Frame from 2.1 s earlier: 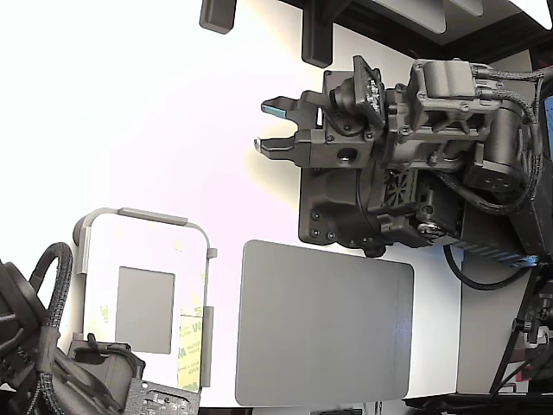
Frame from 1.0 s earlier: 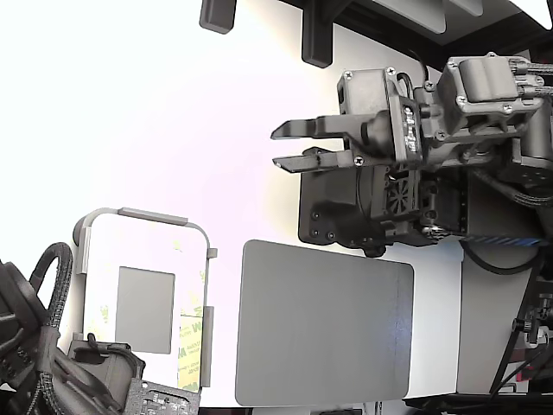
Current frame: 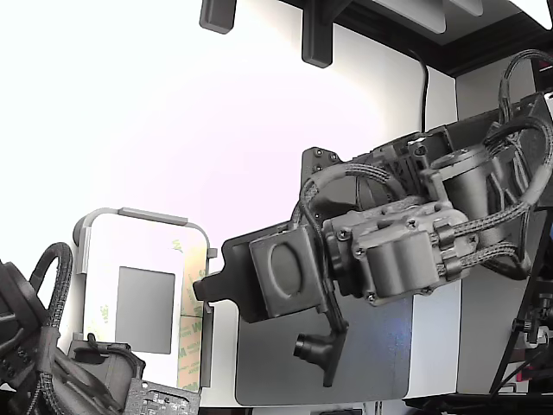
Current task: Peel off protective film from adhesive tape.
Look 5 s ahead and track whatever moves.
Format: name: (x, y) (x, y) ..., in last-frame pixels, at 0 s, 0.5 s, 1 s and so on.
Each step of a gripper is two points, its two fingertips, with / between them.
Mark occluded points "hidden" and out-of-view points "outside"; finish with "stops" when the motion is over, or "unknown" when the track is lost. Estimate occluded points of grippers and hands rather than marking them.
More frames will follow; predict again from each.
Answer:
right gripper: (194, 289)/(208, 302) (182, 317)/(197, 326) (169, 345)/(186, 350) (161, 350)/(179, 356) (158, 357)/(176, 360) (157, 359)/(175, 363) stops

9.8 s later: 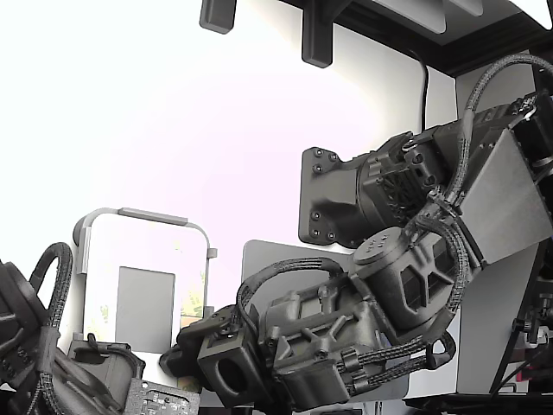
right gripper: (160, 362)/(177, 366) (161, 365)/(178, 368) (163, 367)/(179, 370) (163, 372)/(178, 374) (163, 379)/(177, 380) (164, 383)/(176, 384) (164, 384)/(176, 384) (165, 384)/(176, 385) (166, 383)/(177, 384) (166, 380)/(177, 382) (164, 378)/(176, 380)

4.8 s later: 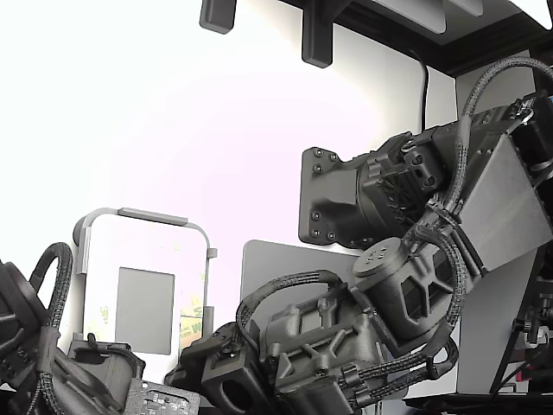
right gripper: (164, 379)/(176, 380) (165, 377)/(176, 379) (166, 376)/(176, 378) (166, 375)/(176, 378) (168, 375)/(177, 378) (170, 375)/(179, 377) (172, 373)/(180, 376) (170, 371)/(179, 373) (167, 368)/(176, 370) (167, 358)/(178, 362) (202, 313)/(214, 320)

